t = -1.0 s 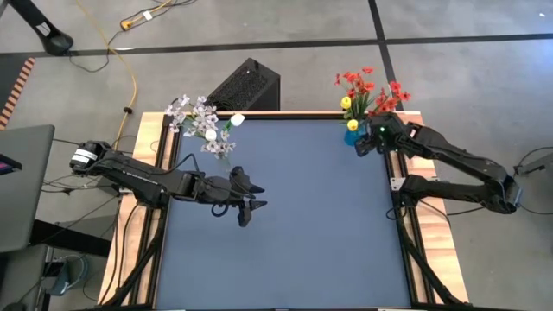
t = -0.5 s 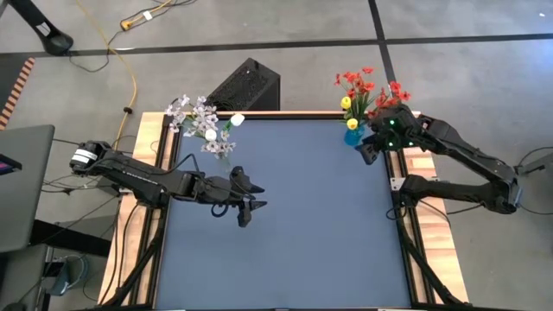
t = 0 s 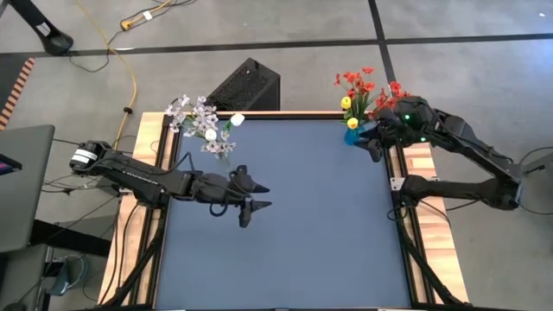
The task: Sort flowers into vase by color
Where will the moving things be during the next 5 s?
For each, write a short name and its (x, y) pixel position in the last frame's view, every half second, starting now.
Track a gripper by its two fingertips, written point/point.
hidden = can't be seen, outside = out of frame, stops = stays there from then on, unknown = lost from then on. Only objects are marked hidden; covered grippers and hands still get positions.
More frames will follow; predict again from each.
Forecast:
robot's left gripper: (270, 191)/(271, 202) (263, 182)/(264, 193) (248, 202)/(247, 213) (244, 216)/(243, 221) (240, 202)/(240, 202) (230, 195)/(230, 195) (229, 189)/(229, 189) (227, 187)/(227, 187) (227, 184)/(227, 184) (226, 186)/(226, 186) (222, 198)/(222, 198)
robot's right gripper: (354, 144)/(359, 137) (345, 164)/(347, 155) (332, 189)/(331, 185) (327, 189)/(327, 188) (334, 174)/(334, 174) (339, 171)/(339, 171) (342, 165)/(342, 165) stops

